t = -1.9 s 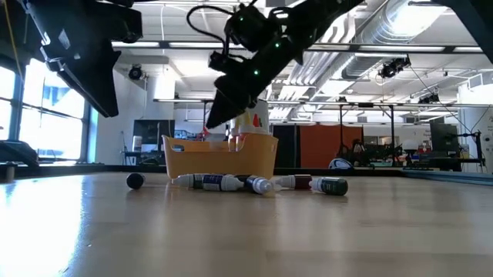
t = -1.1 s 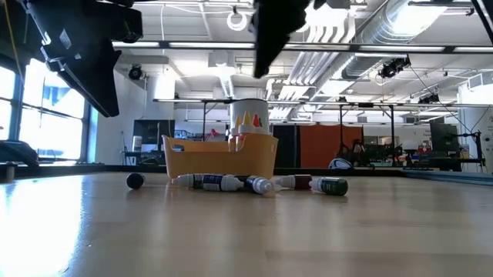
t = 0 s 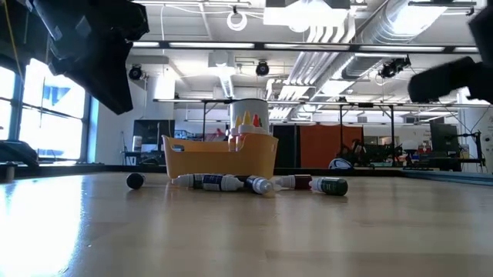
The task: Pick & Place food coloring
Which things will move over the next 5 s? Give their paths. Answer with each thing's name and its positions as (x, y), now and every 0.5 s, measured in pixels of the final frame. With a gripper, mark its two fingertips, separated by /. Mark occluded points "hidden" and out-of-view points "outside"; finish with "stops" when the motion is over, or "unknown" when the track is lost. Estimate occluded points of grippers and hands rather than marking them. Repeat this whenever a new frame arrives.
robot's left gripper: (125, 111)/(132, 109) (135, 107)/(143, 103) (136, 107)/(144, 102) (136, 106)/(142, 103) (136, 108)/(140, 106) (129, 112)/(134, 109) (114, 148)/(126, 145) (128, 161)/(142, 160) (127, 173)/(141, 171) (121, 182)/(136, 182) (137, 159)/(148, 160)
robot's right gripper: outside outside (439, 180)/(422, 175) (207, 81)/(208, 78) (211, 127)/(212, 125) (200, 108)/(202, 103) (273, 101)/(268, 91) (332, 110)/(329, 98) (321, 132)/(325, 127) (318, 90)/(311, 93) (318, 90)/(311, 93)

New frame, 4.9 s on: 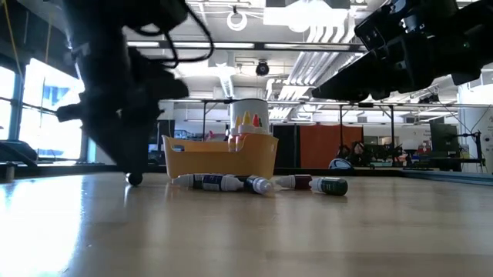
black food coloring bottle: (134, 178) (133, 178) (132, 178) (127, 178) (162, 151) (198, 123) hidden hidden hidden hidden hidden
robot's left gripper: (130, 172)/(142, 173) (143, 128)/(133, 132) (143, 164)/(128, 166) (136, 178)/(120, 182) (125, 185)/(118, 187) (205, 126)/(201, 128) (209, 143)/(207, 146) (207, 120)/(206, 122) (197, 108)/(196, 108) (159, 82)/(159, 85) (162, 110)/(166, 111)
robot's right gripper: (318, 90)/(311, 93) (318, 90)/(311, 93) (318, 90)/(311, 93) (318, 90)/(311, 93) (318, 90)/(311, 93) (318, 90)/(311, 93) (319, 95)/(312, 98) (310, 124)/(300, 129) (293, 126)/(293, 129) (324, 154)/(327, 155) (329, 167)/(331, 170)

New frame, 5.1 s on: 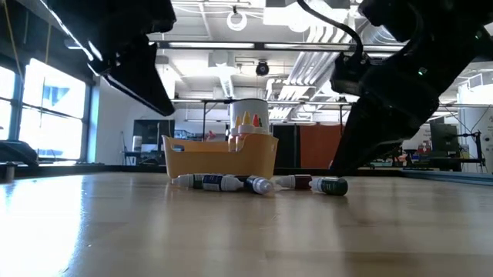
dark food coloring bottle with white cap: (190, 181) (190, 181) (190, 181) (190, 181) (196, 167) (203, 152) (206, 144) hidden hidden hidden hidden
green food coloring bottle: (329, 185) (329, 185) (326, 185) (326, 185) (326, 185) (326, 185) (327, 185) (329, 186) (313, 172) (274, 137) (238, 113)
robot's left gripper: (169, 113)/(173, 112) (180, 134)/(186, 133) (198, 171)/(201, 176) (198, 186)/(200, 189) (203, 133)/(206, 136) (208, 142)/(211, 144) (206, 145)/(210, 148) (206, 143)/(212, 148) (206, 143)/(212, 147) (221, 122)/(226, 121) (220, 85)/(223, 79)
robot's right gripper: (333, 172)/(335, 174) (320, 160)/(322, 164) (319, 174)/(320, 176) (320, 175)/(320, 177) (321, 175)/(321, 177) (319, 174)/(320, 177) (325, 178)/(322, 179) (331, 185)/(326, 182) (332, 214)/(328, 206) (313, 195)/(312, 193) (220, 111)/(224, 111)

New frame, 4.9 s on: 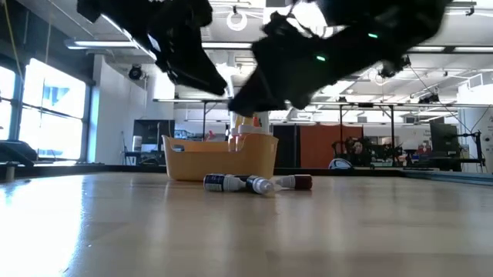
navy food coloring bottle: (224, 182) (224, 182) (224, 182) (224, 182) (224, 182) (224, 182) (225, 182) (231, 150) (196, 138) hidden hidden
green food coloring bottle: (242, 109) (221, 129) hidden hidden hidden hidden hidden hidden hidden hidden hidden
robot's left gripper: (224, 95)/(226, 89) (186, 81)/(189, 79) (179, 88)/(182, 87) (180, 103)/(179, 99) (214, 163)/(210, 169) (224, 170)/(220, 174) (227, 189)/(225, 192) (235, 157)/(235, 157) (196, 138)/(197, 141) (199, 140)/(203, 144) (227, 117)/(230, 117)
robot's right gripper: (230, 109)/(234, 110) (203, 119)/(207, 117) (202, 127)/(208, 123) (215, 79)/(219, 74) (294, 108)/(293, 103) (296, 165)/(289, 161) (310, 187)/(304, 183) (307, 176)/(300, 173) (302, 169)/(296, 167) (295, 162)/(290, 159) (301, 160)/(290, 158)

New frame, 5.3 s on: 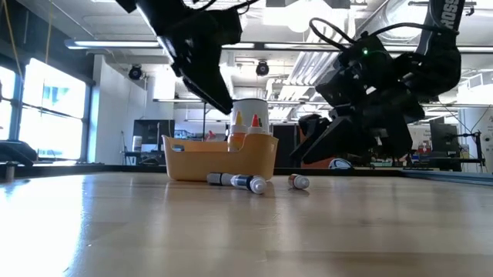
gray-labeled food coloring bottle: (223, 179) (223, 179) (222, 179) (220, 179) (212, 167) (200, 136) hidden hidden hidden hidden hidden
red food coloring bottle: (299, 182) (298, 182) (298, 182) (298, 182) (299, 182) (299, 182) (323, 183) (351, 186) (358, 187) (360, 186) (298, 130)
robot's left gripper: (229, 113)/(231, 109) (222, 154)/(220, 158) (219, 166)/(217, 175) (220, 179)/(217, 189) (214, 178)/(213, 181) (203, 124)/(202, 129) (204, 141)/(204, 147) (208, 140)/(208, 146) (206, 140)/(205, 146) (206, 140)/(205, 146) (192, 124)/(193, 132)
robot's right gripper: (303, 161)/(290, 159) (299, 176)/(287, 173) (299, 175)/(288, 174) (297, 175)/(287, 174) (296, 175)/(287, 174) (296, 175)/(287, 174) (306, 180)/(294, 179) (306, 150)/(288, 149) (338, 173)/(327, 171) (371, 197)/(360, 190) (374, 212)/(367, 207)

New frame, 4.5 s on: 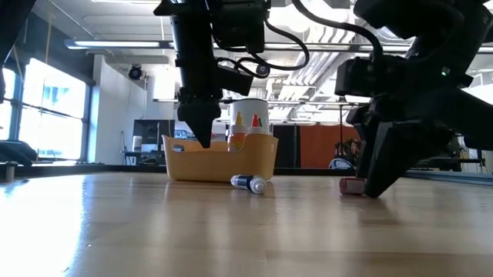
red food coloring bottle: (360, 186) (298, 130) (236, 75) hidden hidden hidden hidden hidden hidden hidden hidden
dark food coloring bottle with white cap: (255, 185) (255, 185) (255, 185) (255, 185) (255, 185) (255, 185) (255, 185) (258, 185) (303, 185) (358, 187) (413, 188)
robot's left gripper: (206, 140)/(205, 146) (192, 124)/(193, 132) (150, 84)/(152, 91) (141, 81)/(143, 88) (124, 91)/(126, 100) (128, 98)/(131, 106) (133, 100)/(135, 109) stops
robot's right gripper: (371, 197)/(360, 190) (374, 212)/(367, 207) (231, 92)/(233, 92) (212, 107)/(214, 106) (207, 121)/(211, 119) (214, 93)/(216, 90) (240, 136)/(249, 137) (253, 179)/(263, 180) (261, 188)/(268, 189) (341, 131)/(351, 132) (408, 185)/(425, 182)

